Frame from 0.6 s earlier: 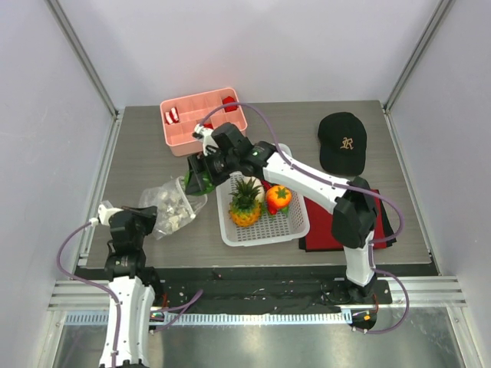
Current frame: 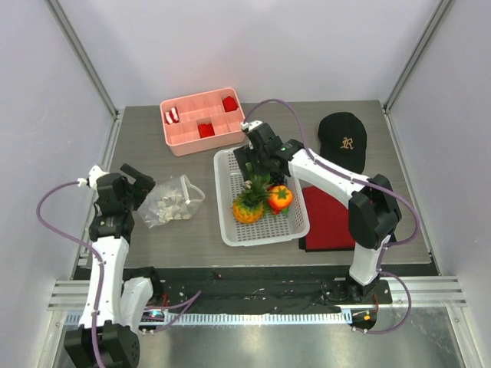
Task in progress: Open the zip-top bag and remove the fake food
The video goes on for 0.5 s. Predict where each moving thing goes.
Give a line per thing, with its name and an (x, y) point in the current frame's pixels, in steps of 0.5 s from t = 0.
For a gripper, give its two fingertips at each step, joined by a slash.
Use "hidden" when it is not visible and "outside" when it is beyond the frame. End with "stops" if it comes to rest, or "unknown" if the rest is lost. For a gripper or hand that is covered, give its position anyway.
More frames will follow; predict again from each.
clear zip-top bag with pale food pieces: (171, 202) (163, 217)
robot's left gripper: (133, 199)/(149, 178) (153, 188)/(172, 174)
robot's right gripper: (245, 175)/(268, 165) (255, 170)/(282, 164)

